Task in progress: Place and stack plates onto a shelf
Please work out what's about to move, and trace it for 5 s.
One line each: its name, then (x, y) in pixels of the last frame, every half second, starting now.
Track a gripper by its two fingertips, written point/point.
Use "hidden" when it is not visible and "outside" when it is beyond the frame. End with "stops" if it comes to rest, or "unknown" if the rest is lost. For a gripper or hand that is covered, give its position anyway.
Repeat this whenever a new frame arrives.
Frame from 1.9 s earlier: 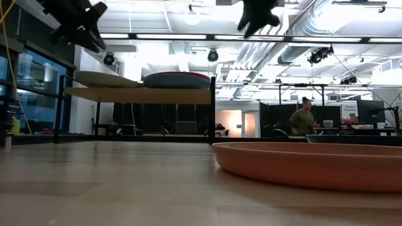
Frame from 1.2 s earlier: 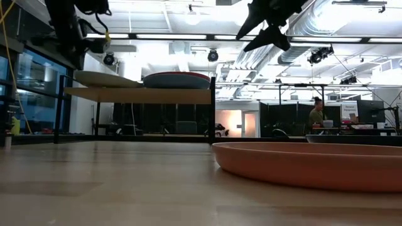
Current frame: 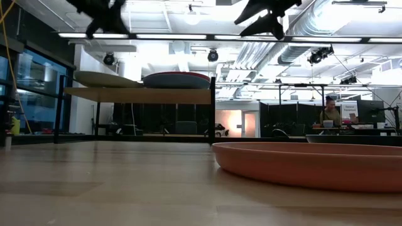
black plate: (367, 142) (367, 142) (367, 142) (367, 142) (367, 142) (367, 142) (367, 142) (364, 141) (357, 139) (345, 131) (310, 100)
robot's left gripper: (132, 35)/(132, 35) outside outside outside outside outside outside outside outside outside outside
robot's right gripper: (235, 25)/(240, 35) (238, 18)/(242, 28) (238, 19)/(243, 29) (242, 23)/(246, 33) (323, 86)/(335, 90) outside outside outside outside outside (352, 87)/(352, 87)

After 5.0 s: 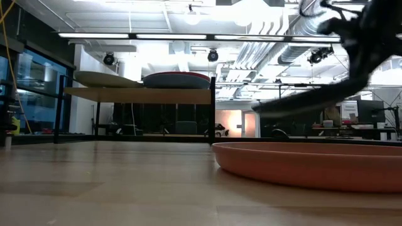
black plate: (310, 100) (239, 28) (166, 29) (118, 57) (106, 65) (101, 67) (103, 68) (106, 70) stops
robot's left gripper: outside outside outside outside outside outside outside outside outside (106, 29)/(106, 29) (92, 52)/(92, 52)
robot's right gripper: (352, 87)/(352, 87) (288, 32)/(288, 32) (197, 40)/(197, 40) (151, 64)/(151, 64) (140, 76)/(140, 76) (136, 70)/(138, 73) (138, 57)/(146, 67) (173, 43)/(181, 48) (219, 38)/(225, 41) (257, 40)/(265, 48) (258, 39)/(267, 47)

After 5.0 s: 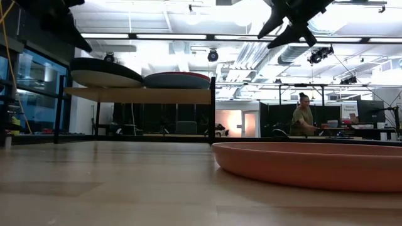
robot's left gripper: (92, 52)/(92, 52) (96, 63)/(96, 63) (93, 61)/(93, 61) (101, 52)/(101, 52) (98, 58)/(98, 58) (100, 63)/(100, 63) outside outside outside outside outside
robot's right gripper: (258, 39)/(267, 47) (258, 39)/(267, 47) (258, 39)/(267, 47) (260, 41)/(268, 49) (260, 42)/(269, 50) (260, 43)/(269, 50) (263, 33)/(270, 41) (263, 26)/(269, 36) (287, 53)/(289, 69) (319, 115)/(322, 124) (330, 158)/(338, 160)

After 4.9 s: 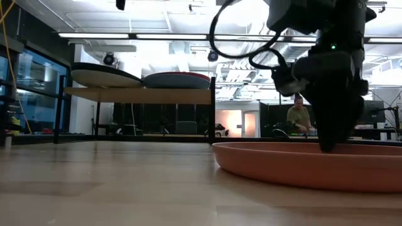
orange plate: (333, 166) (345, 167) (347, 168) (349, 169) (349, 169) (349, 169) (351, 168) (285, 64) (197, 16) (176, 49) (177, 65)
robot's right gripper: (327, 152)/(334, 155) (340, 158)/(340, 159) (289, 67)/(289, 67) (298, 73)/(298, 73) (348, 113)/(355, 129) (345, 145)/(353, 154) (349, 167)/(350, 167) (302, 87)/(302, 87) (223, 28)/(223, 28) (201, 55)/(201, 55) (203, 69)/(203, 69)

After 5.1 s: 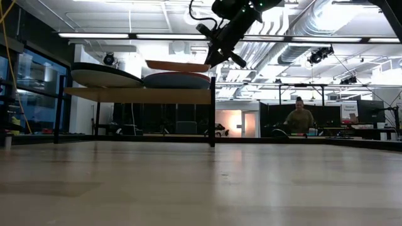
orange plate: (178, 67) (177, 76) stops
tan plate: hidden hidden hidden hidden hidden hidden hidden hidden hidden (340, 49) (169, 20)
robot's right gripper: (204, 70)/(204, 70) (198, 63)/(204, 68) (220, 54)/(227, 58) (243, 37)/(247, 44) (271, 19)/(272, 32) (390, 60)/(375, 74) outside outside outside (364, 74)/(364, 75) (191, 31)/(191, 31)

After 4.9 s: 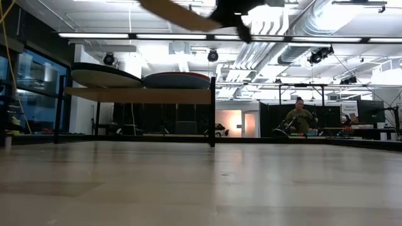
tan plate: (178, 13) (130, 48) (116, 49) (113, 67) (107, 71) stops
robot's left gripper: outside outside outside outside outside (141, 10)/(142, 8) (159, 2)/(159, 2) outside outside outside (125, 12)/(125, 12)
robot's right gripper: (206, 31)/(206, 31) (161, 58)/(161, 58) (145, 68)/(145, 68) (140, 60)/(146, 70) (155, 51)/(163, 61) (193, 54)/(199, 61) (223, 28)/(226, 36) outside/(260, 8) outside stops

